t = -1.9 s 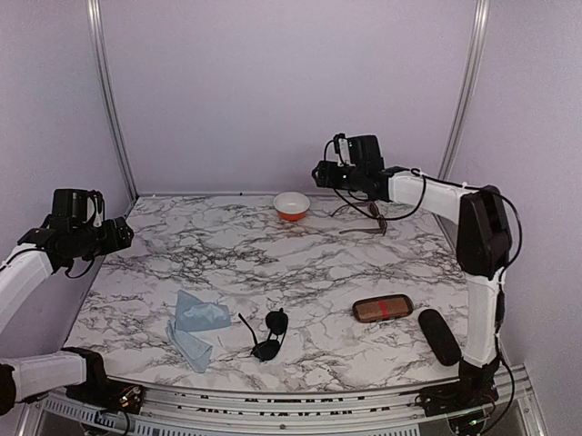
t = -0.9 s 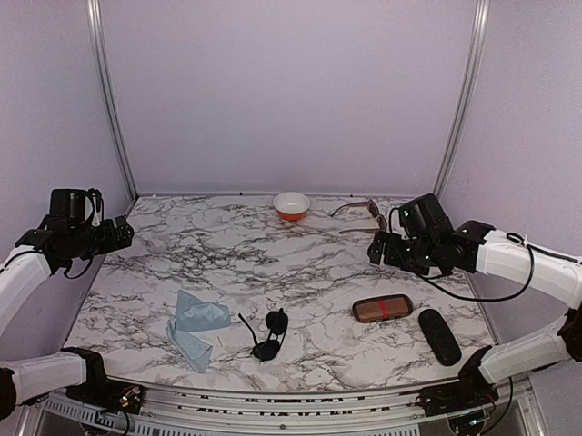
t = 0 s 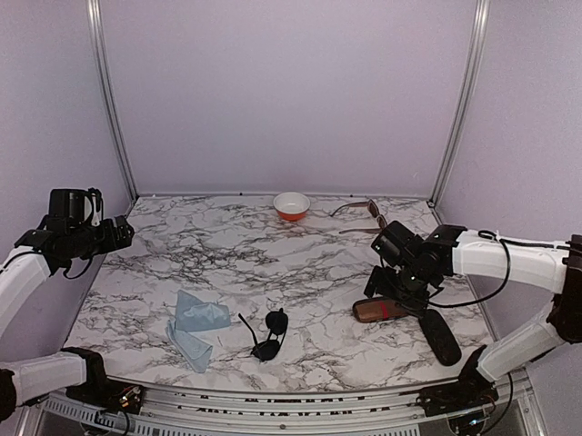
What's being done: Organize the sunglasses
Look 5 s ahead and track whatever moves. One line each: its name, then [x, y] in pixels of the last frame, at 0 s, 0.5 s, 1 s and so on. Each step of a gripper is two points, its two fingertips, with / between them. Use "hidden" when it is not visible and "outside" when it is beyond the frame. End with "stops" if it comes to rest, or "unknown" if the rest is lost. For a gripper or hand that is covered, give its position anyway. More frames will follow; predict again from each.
brown plaid glasses case: [383, 308] [383, 308] [378, 302] [380, 304] [379, 304] [377, 303] [377, 301] [345, 308] [330, 312] [326, 313] [325, 312]
robot's left gripper: [102, 241]/[132, 231] [104, 241]/[135, 231] [105, 241]/[135, 231] [106, 241]/[136, 231] [110, 245]/[139, 235] stops
robot's right gripper: [370, 295]/[405, 311] [361, 305]/[394, 319] [337, 312]/[364, 318] [313, 310]/[346, 302] [356, 298]/[387, 287] [361, 315]/[392, 304] [369, 311]/[390, 304] [343, 316]/[362, 307] [321, 325]/[340, 315] [308, 321]/[336, 308] [316, 325]/[340, 312]

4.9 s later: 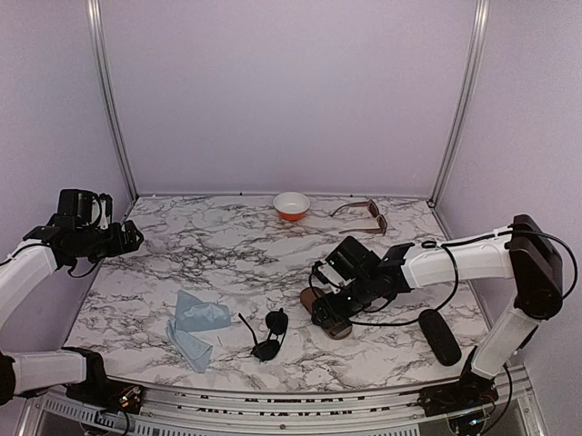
brown plaid glasses case: [326, 312] [325, 312] [324, 312] [317, 292] [300, 246] [280, 211] [257, 195] [244, 202] [243, 215] [235, 217] [229, 216]
robot's left gripper: [112, 247]/[142, 237] [111, 246]/[141, 237] [112, 247]/[141, 237] [118, 247]/[146, 237] [128, 230]/[151, 211] [184, 211]/[199, 198] [227, 192]/[231, 188] [236, 184]/[230, 187] [238, 188]/[235, 191] [224, 193]/[229, 205] [225, 199]/[233, 232]
robot's right gripper: [313, 322]/[339, 308] [319, 324]/[337, 313] [320, 324]/[338, 314] [314, 310]/[331, 300] [296, 260]/[316, 253] [273, 225]/[292, 223] [255, 210]/[264, 207] [245, 220]/[249, 216] [242, 228]/[247, 220] [276, 199]/[293, 192] [275, 194]/[294, 214]

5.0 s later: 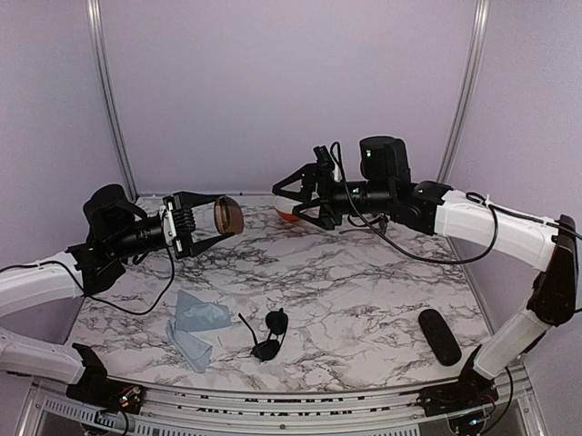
brown plaid glasses case: [228, 216] [227, 220] [233, 230] [234, 233] [245, 222] [270, 205] [293, 192] [288, 187] [266, 178] [259, 181] [259, 185]
robot's left gripper: [225, 198]/[233, 232] [228, 209]/[234, 241] [235, 224]/[240, 255] [235, 225]/[240, 255] [231, 215]/[239, 266] [212, 165]/[237, 211] [221, 138]/[242, 155] [251, 173]/[252, 189] [260, 190]/[256, 207] [262, 195]/[259, 210] [262, 195]/[260, 208]
robot's right gripper: [274, 191]/[292, 212] [236, 210]/[248, 245] [227, 203]/[234, 243] [226, 213]/[231, 240] [233, 206]/[236, 231] [261, 193]/[270, 211] [291, 176]/[306, 182] [279, 188]/[289, 181] [258, 172]/[264, 158] [250, 184]/[256, 169] [250, 186]/[256, 170]

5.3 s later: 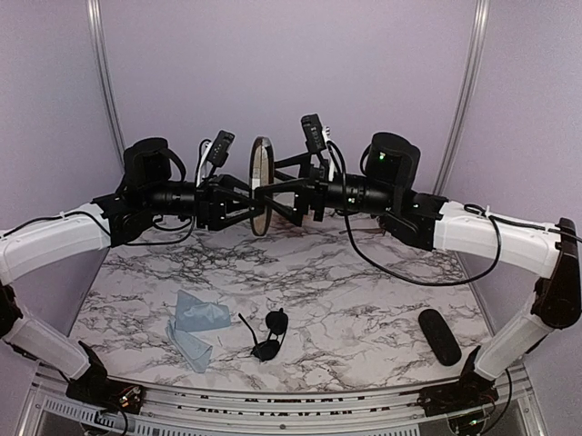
brown plaid glasses case: [261, 186] [265, 188] [267, 192] [268, 196] [271, 200] [274, 204] [276, 209] [278, 212] [286, 199] stops
robot's left gripper: [265, 198]/[263, 208] [269, 201]/[268, 208] [273, 209]/[268, 218] [274, 211]/[268, 220] [274, 214]/[266, 225] [275, 218]/[266, 228] [273, 221]/[260, 232] [272, 226]/[256, 237] [274, 211]/[266, 222] [273, 205]/[272, 217] [272, 207]/[271, 219]
robot's right gripper: [255, 193]/[266, 170] [264, 204]/[276, 181] [265, 203]/[276, 183] [266, 199]/[271, 187] [271, 203]/[272, 191] [282, 209]/[274, 195] [291, 216]/[275, 200] [301, 230]/[276, 205] [323, 205]/[319, 179] [297, 212]/[309, 197] [296, 206]/[305, 199]

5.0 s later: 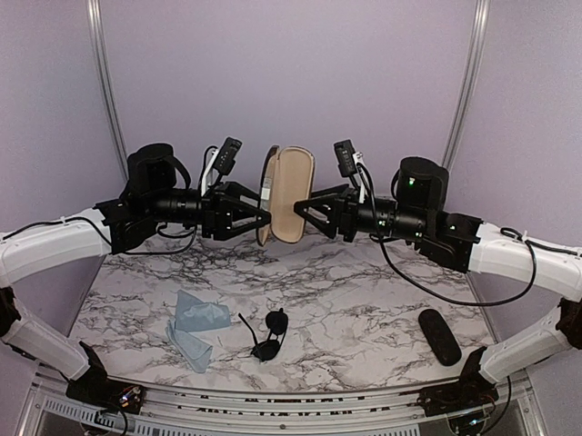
brown plaid glasses case: [286, 195] [287, 197] [300, 203] [311, 204] [318, 223] [328, 260] [337, 297] [335, 311] [328, 314] stops
robot's left gripper: [272, 207]/[270, 219] [275, 211]/[272, 222] [277, 211]/[276, 222] [271, 199]/[279, 215] [267, 202]/[285, 216] [273, 217]/[295, 233] [271, 225]/[295, 243] [272, 231]/[294, 249] [282, 243]/[302, 261] [292, 264]/[309, 276] [292, 299]/[309, 303]
robot's right gripper: [296, 206]/[305, 199] [303, 204]/[307, 199] [308, 202]/[309, 201] [318, 202]/[318, 202] [335, 225]/[335, 225] [348, 278]/[348, 277] [356, 307]/[356, 307] [347, 310]/[348, 310] [335, 303]/[345, 303] [358, 278]/[370, 278] [398, 283]/[426, 287]

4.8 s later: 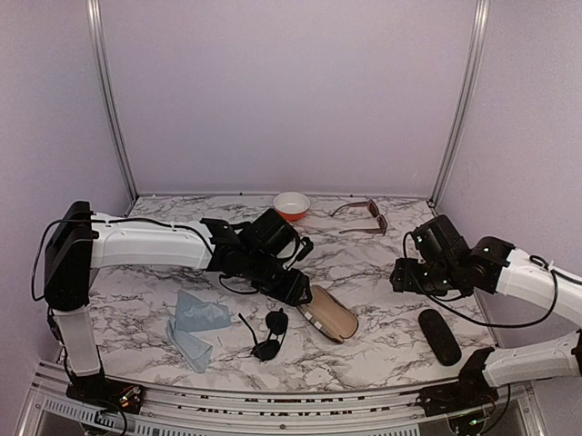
brown plaid glasses case: [327, 314] [327, 315] [321, 319] [318, 322] [303, 318] [283, 309] [266, 303] [257, 300] [252, 301] [259, 302] [267, 302]
black glasses case: [439, 337] [439, 337] [439, 337] [439, 337] [418, 328] [365, 301] [322, 283] [304, 285] [295, 286] stops
black aviator sunglasses: [267, 334] [267, 334] [267, 334] [267, 334] [266, 336] [261, 340] stops
robot's left gripper: [291, 294]/[310, 300] [292, 305]/[305, 307] [299, 305]/[305, 305] [304, 307]/[308, 307] [299, 305]/[300, 305] [280, 297]/[281, 297] [251, 294]/[252, 294] [240, 292]/[241, 292] [231, 298]/[232, 297] [230, 297]/[236, 292] [244, 299]/[245, 298]
robot's right gripper: [392, 277]/[419, 281] [400, 284]/[428, 289] [408, 294]/[441, 303] [417, 307]/[451, 319] [417, 319]/[441, 328] [380, 298]/[400, 302] [293, 275]/[310, 271] [271, 289]/[289, 274] [290, 260]/[313, 247] [293, 262]/[317, 252] [286, 261]/[309, 251]

